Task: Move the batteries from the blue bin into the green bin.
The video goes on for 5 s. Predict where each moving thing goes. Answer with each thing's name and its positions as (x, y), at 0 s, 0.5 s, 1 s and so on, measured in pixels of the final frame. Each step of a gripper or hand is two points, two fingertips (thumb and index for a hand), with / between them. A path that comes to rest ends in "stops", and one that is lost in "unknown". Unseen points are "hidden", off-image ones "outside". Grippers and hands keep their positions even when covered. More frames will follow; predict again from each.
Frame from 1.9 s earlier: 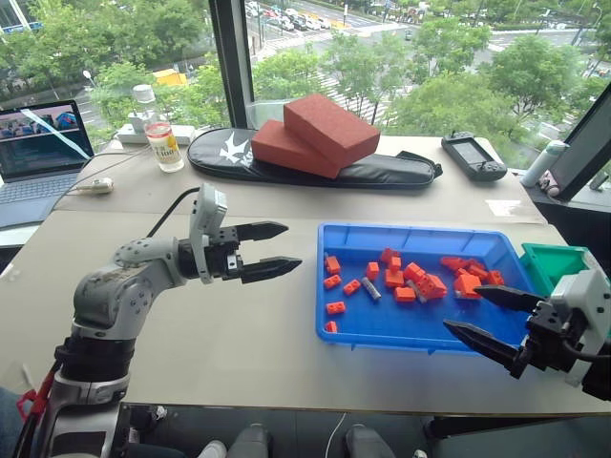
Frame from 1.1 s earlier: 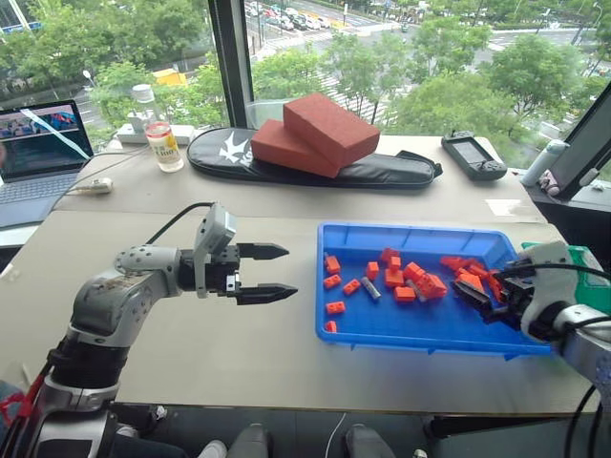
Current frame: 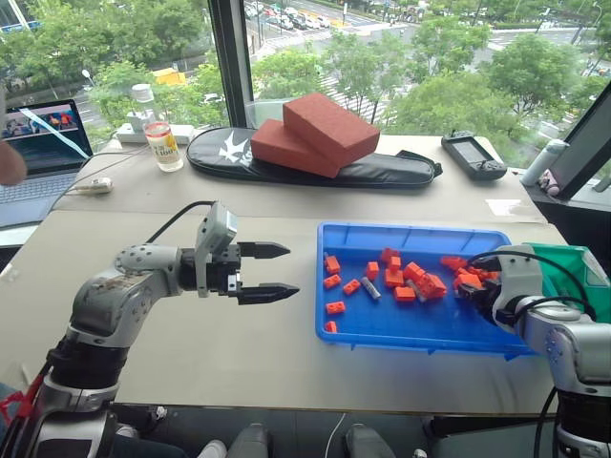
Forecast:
gray battery: (468, 295) (468, 295) (468, 295) (468, 295) (468, 295) (471, 298) (484, 310) (487, 311) stops
large red toy block: (468, 283) (498, 257) (513, 318) (515, 323) (515, 325) (516, 327) stops
right gripper: (458, 287)/(480, 280) (488, 261)/(512, 255) (497, 311)/(522, 302) (473, 274)/(505, 263) (449, 290)/(480, 278) (448, 290)/(473, 283) (459, 301)/(469, 291) (465, 302)/(474, 291) (473, 307)/(487, 295) (480, 312)/(500, 299) (481, 314)/(500, 300)
human hand on the left: (3, 183)/(24, 174) outside outside outside (44, 246)/(84, 206) (46, 258)/(84, 217) (17, 247)/(62, 202) (0, 195)/(43, 149) (0, 190)/(37, 152) (0, 186)/(30, 156) (14, 232)/(97, 186)

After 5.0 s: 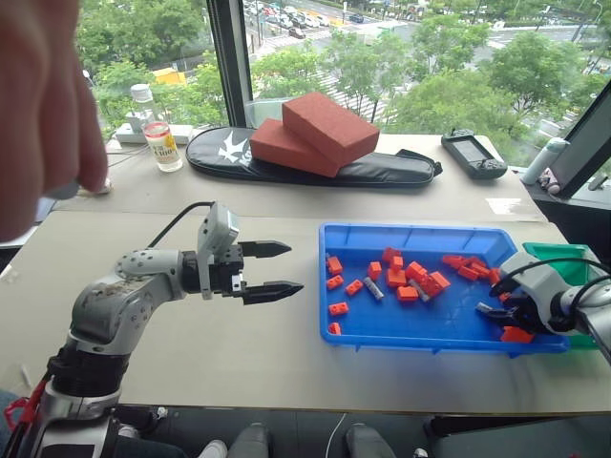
gray battery: (489, 311) (489, 304) (479, 281) (575, 261) hidden hidden hidden hidden hidden hidden hidden
wide red studded toy block: (433, 285) (433, 285) (433, 285) (433, 285) (433, 285) (433, 285) (433, 284) (433, 283) (440, 277) (479, 285) (488, 292)
right gripper: (481, 314)/(500, 300) (480, 305)/(492, 297) (472, 283)/(481, 276) (567, 262)/(573, 255) (515, 258)/(535, 248) (432, 272)/(469, 259) (430, 276)/(462, 265) (429, 281)/(454, 272) (433, 279)/(455, 272) (476, 283)/(502, 277) (433, 265)/(465, 256)
human hand on the left: (14, 232)/(97, 186) (29, 246)/(97, 198) outside outside outside outside outside outside (16, 262)/(37, 196) (0, 186)/(32, 141) outside

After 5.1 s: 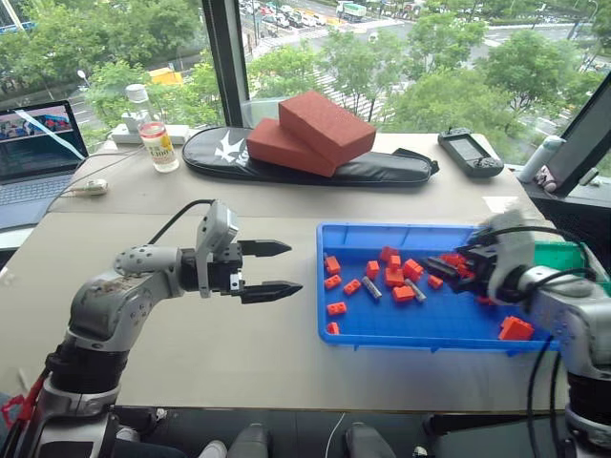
gray battery: (416, 291) (416, 291) (416, 291) (416, 291) (416, 291) (416, 291) (416, 291) (416, 289) (451, 267) (534, 235) (577, 258)
narrow red toy brick: (414, 272) (416, 272) (418, 273) (456, 274) (472, 279) hidden hidden hidden hidden (462, 296) (462, 296)
right gripper: (420, 260)/(453, 250) (404, 271)/(428, 262) (411, 273)/(424, 266) (450, 273)/(463, 267) (460, 276)/(480, 269) (419, 300)/(442, 288) (416, 307)/(439, 297) (418, 300)/(434, 292) (453, 280)/(461, 274) (532, 252)/(539, 245) (517, 265)/(535, 255)
human hand on the left: outside outside (5, 215)/(20, 164) (2, 194)/(41, 142) outside outside outside outside outside (13, 161)/(132, 64) (52, 216)/(200, 109)

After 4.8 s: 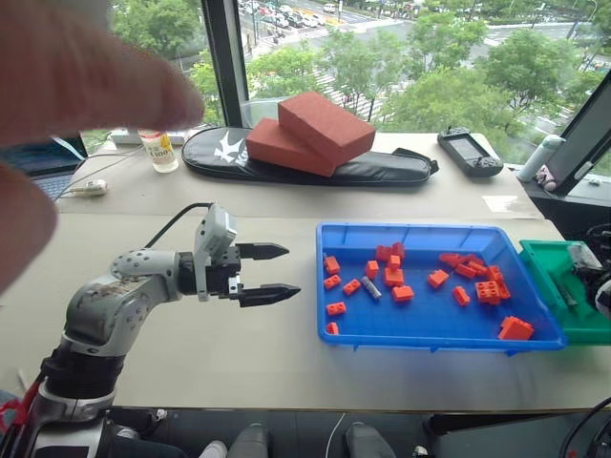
gray battery: (371, 288) (371, 288) (371, 288) (371, 288) (370, 287) (379, 248) (485, 224) (553, 253) hidden hidden hidden
left gripper: (289, 251)/(301, 289) (290, 251)/(302, 289) (289, 251)/(301, 289) (290, 252)/(301, 290) (290, 251)/(301, 290) (289, 250)/(301, 289) (291, 251)/(302, 290) (292, 252)/(303, 291) (292, 249)/(304, 288) (293, 243)/(305, 281) (292, 239)/(304, 277)
right gripper: (574, 271)/(582, 264) (432, 256)/(464, 241) (357, 294)/(381, 277) (360, 297)/(384, 280) (367, 296)/(382, 284) (380, 259)/(388, 251) (476, 231)/(484, 224) (540, 256)/(548, 250) (483, 262)/(499, 249) (426, 276)/(449, 252) (432, 304)/(452, 277)
human hand on the left: (52, 216)/(200, 109) outside outside outside outside outside (0, 105)/(42, 17) (0, 139)/(82, 46) outside outside outside

